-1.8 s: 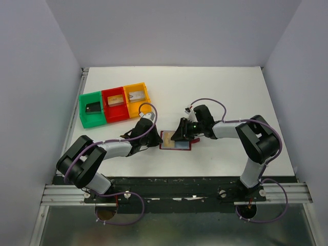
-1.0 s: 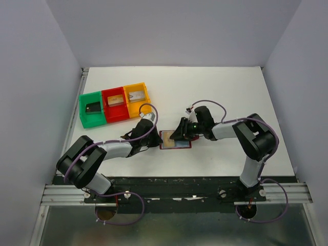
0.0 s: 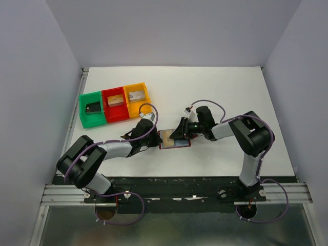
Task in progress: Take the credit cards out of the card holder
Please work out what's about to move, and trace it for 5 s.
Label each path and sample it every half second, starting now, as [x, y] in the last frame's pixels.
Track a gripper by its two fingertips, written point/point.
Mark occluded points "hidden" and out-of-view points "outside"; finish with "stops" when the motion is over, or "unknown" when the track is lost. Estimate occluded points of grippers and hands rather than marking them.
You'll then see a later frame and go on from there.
robot's right gripper: [169, 138]/[172, 139] [170, 138]/[171, 139] [171, 141]/[172, 142] [172, 143]/[174, 143] [172, 142]/[175, 143] [173, 141]/[176, 142] [172, 136]/[175, 137] [174, 131]/[178, 132] [169, 135]/[174, 136] [169, 136]/[173, 138] [170, 139]/[174, 141]

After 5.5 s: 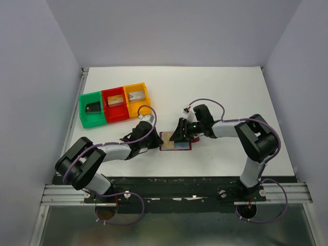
red card holder: [176, 141] [176, 140] [175, 139] [175, 139] [175, 139] [174, 138] [173, 135] [171, 131] [173, 134] stops
robot's right gripper: [170, 140]/[174, 142] [169, 139]/[173, 141] [169, 138]/[172, 140] [169, 138]/[172, 140] [169, 137]/[172, 140] [168, 136]/[171, 139] [168, 134]/[171, 137] [166, 130]/[169, 133] [167, 133]/[171, 135] [168, 135]/[172, 137] [169, 136]/[171, 137]

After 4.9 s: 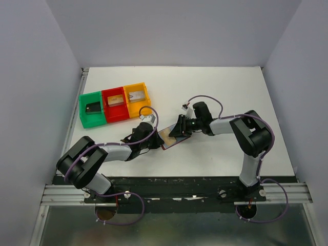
red card holder: [174, 135] [175, 138] [176, 141] [176, 142] [177, 142] [180, 140] [181, 140] [181, 139] [180, 140] stops
gold credit card: [168, 137] [169, 138] [170, 139] [172, 140] [172, 140] [174, 139] [175, 139] [176, 138] [178, 138] [182, 138] [187, 137]
robot's right gripper: [169, 136]/[171, 137] [171, 139]/[172, 139] [173, 141]/[173, 141] [175, 141]/[175, 141] [173, 139]/[175, 141] [172, 139]/[174, 141] [171, 139]/[173, 140] [173, 139]/[174, 140] [176, 139]/[177, 139] [179, 140]/[179, 140] [186, 139]/[186, 139]

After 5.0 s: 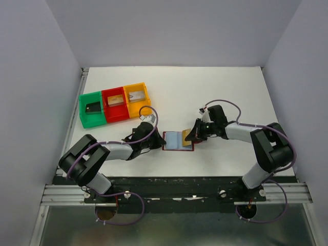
gold credit card: [187, 137] [192, 128] [183, 139] [181, 145] [180, 147] [179, 148] [178, 150] [166, 128] [165, 108] [170, 104] [174, 103]
robot's left gripper: [166, 142]/[166, 142] [162, 133]/[171, 132] [163, 131]/[172, 133] [169, 132]/[174, 137] [171, 136]/[173, 141] [173, 141]/[174, 141] [174, 142]/[174, 142] [161, 123]/[161, 123] [160, 102]/[160, 102] [170, 100]/[170, 100] [170, 99]/[170, 99]
robot's right gripper: [186, 139]/[186, 139] [192, 131]/[192, 131] [182, 141]/[182, 141] [180, 149]/[180, 149] [177, 150]/[177, 150] [177, 152]/[177, 152] [177, 152]/[177, 152] [185, 134]/[190, 131] [190, 138]/[196, 136] [195, 135]/[201, 134] [194, 136]/[200, 134]

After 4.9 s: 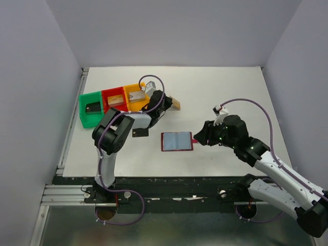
robot's left gripper: [170, 98]/[170, 98] [169, 100]/[169, 99] [166, 101]/[170, 98] [164, 100]/[169, 96] [154, 118]/[168, 114] [152, 135]/[163, 134] [157, 137]/[167, 138] [162, 140]/[171, 141] stops
robot's right gripper: [195, 136]/[200, 134] [194, 136]/[200, 135] [194, 136]/[200, 135] [195, 136]/[205, 135] [197, 139]/[208, 139] [198, 144]/[203, 144] [198, 140]/[199, 140] [197, 145]/[197, 145] stops

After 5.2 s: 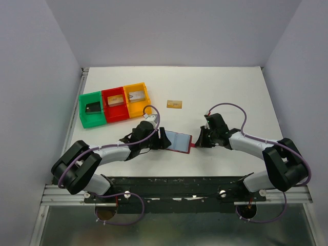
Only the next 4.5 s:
robot's left gripper: [163, 143]/[171, 143] [168, 143]/[175, 144] [178, 144]/[186, 147] [175, 145]/[182, 149] [158, 137]/[166, 138] [161, 138]/[165, 138] [167, 139]/[167, 139] [166, 141]/[166, 141] [167, 141]/[167, 141] [169, 138]/[169, 138]
robot's right gripper: [196, 145]/[196, 145] [196, 146]/[196, 146] [195, 146]/[195, 146] [196, 146]/[196, 146] [197, 137]/[200, 137] [193, 131]/[198, 131] [179, 140]/[182, 140] [177, 143]/[180, 143] stops

